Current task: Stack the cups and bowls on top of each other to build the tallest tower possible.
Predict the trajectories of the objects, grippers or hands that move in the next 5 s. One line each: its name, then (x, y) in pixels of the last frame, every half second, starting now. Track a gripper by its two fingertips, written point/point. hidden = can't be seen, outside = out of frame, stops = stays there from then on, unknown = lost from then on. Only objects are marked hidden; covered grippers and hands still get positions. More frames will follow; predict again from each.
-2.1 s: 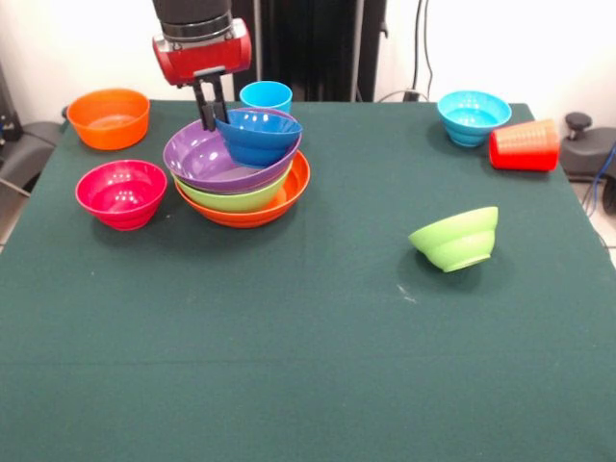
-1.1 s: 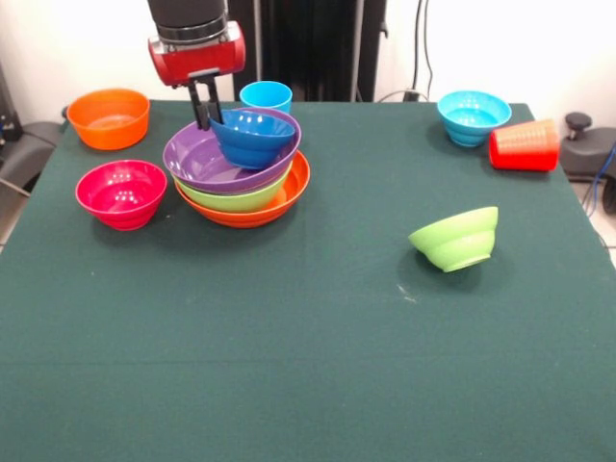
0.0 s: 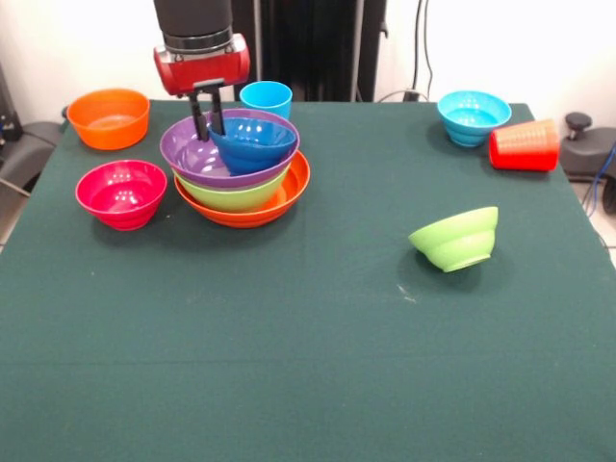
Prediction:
gripper: (221, 138)/(211, 140) (231, 135)/(199, 142) (228, 134)/(196, 141) (185, 104)/(149, 106) (193, 74)/(153, 74) (226, 97)/(184, 99) (234, 141)/(196, 146) (245, 153)/(208, 159) (237, 153)/(199, 159) (229, 158)/(191, 163) (228, 158)/(188, 164)

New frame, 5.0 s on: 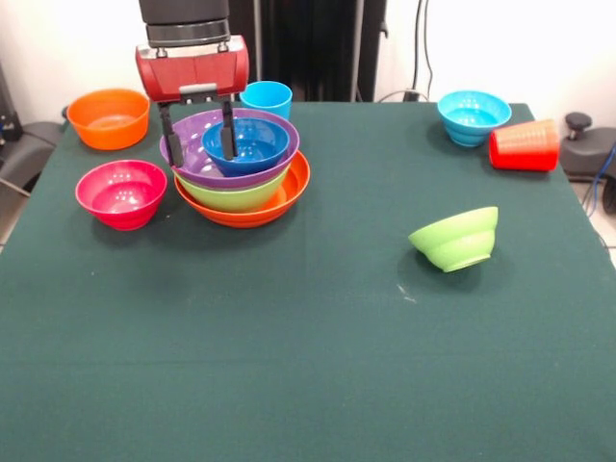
gripper: (229, 158)/(191, 164) (228, 158)/(188, 164) (220, 157)/(181, 162) (178, 151)/(139, 155) (169, 153)/(131, 157) (173, 151)/(136, 155) (170, 143)/(133, 147) (150, 133)/(113, 137) (130, 128)/(93, 133) (133, 134)/(97, 140) (129, 134)/(91, 139)

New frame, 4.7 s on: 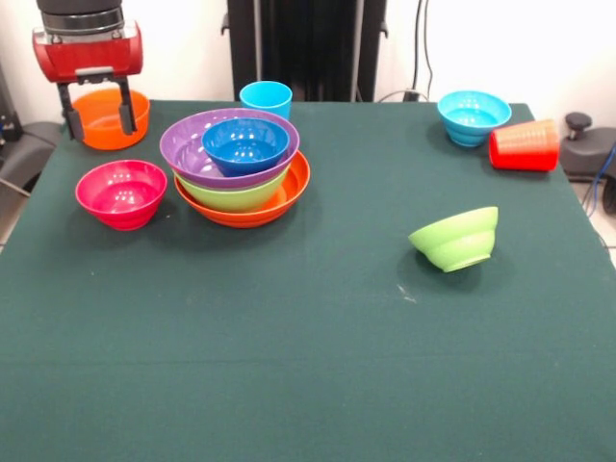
gripper: (127, 134)/(89, 139) (123, 134)/(85, 138) (118, 134)/(79, 138) (97, 134)/(58, 137) (91, 137)/(52, 140) (91, 137)/(52, 140) (91, 137)/(52, 140) (91, 137)/(52, 140) (88, 138)/(49, 141) (81, 139)/(41, 141) (79, 139)/(38, 142)

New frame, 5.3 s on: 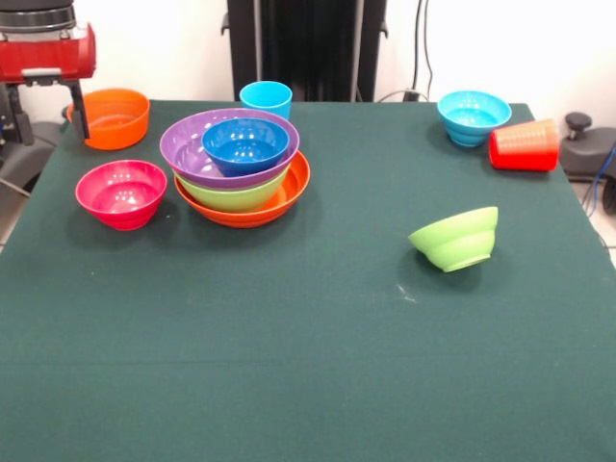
gripper: (81, 142)/(40, 144) (106, 154)/(67, 159) (116, 159)/(77, 164) (116, 159)/(78, 164) (119, 161)/(81, 166) (118, 161)/(80, 167) (113, 157)/(74, 162) (70, 110)/(29, 113) (51, 66)/(14, 75) (59, 67)/(27, 81) (111, 98)/(85, 115)

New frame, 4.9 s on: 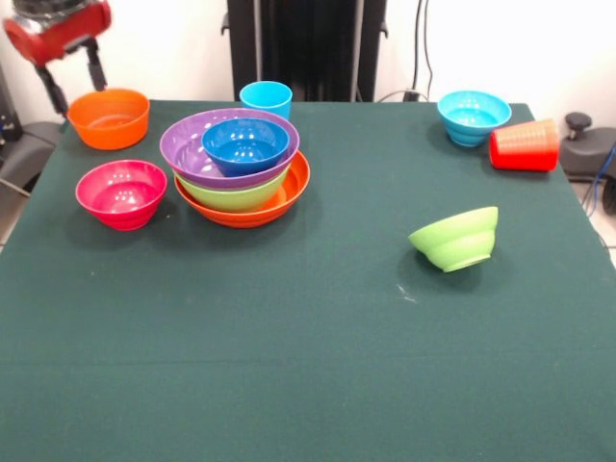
dark blue bowl: (245, 147) (245, 147) (245, 148) (244, 150) (226, 159) (232, 174) (274, 178) (297, 185) stops
large purple bowl: (230, 149) (230, 149) (230, 150) (228, 153) (216, 169) (229, 188) (259, 183) (274, 185) stops
large green bowl: (232, 170) (232, 170) (232, 171) (230, 173) (211, 186) (212, 194) (232, 186) (243, 188) stops
large orange bowl: (242, 182) (242, 182) (242, 183) (239, 184) (211, 192) (193, 195) (210, 187) (218, 187) stops
pink bowl: (121, 194) (121, 194) (121, 194) (121, 194) (101, 205) (85, 214) stops
gripper: (99, 90)/(71, 106) (146, 125)/(124, 144) (170, 159)/(151, 180) (186, 185)/(167, 207) (213, 214)/(194, 238) (278, 222)/(264, 249) (323, 205)/(311, 233) (262, 176)/(245, 202) (261, 143)/(239, 169) (264, 138)/(239, 165) (271, 143)/(246, 171)

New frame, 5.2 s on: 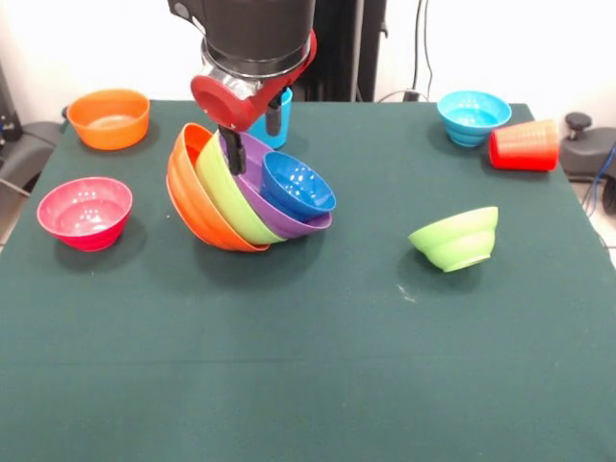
gripper: (273, 136)/(247, 164) (269, 85)/(241, 114) (242, 53)/(209, 81) (203, 46)/(168, 72) (175, 55)/(138, 80) (172, 73)/(135, 97) (187, 89)/(150, 113) (203, 101)/(166, 125) (202, 115)/(164, 138) (214, 134)/(178, 158) (221, 145)/(187, 169)

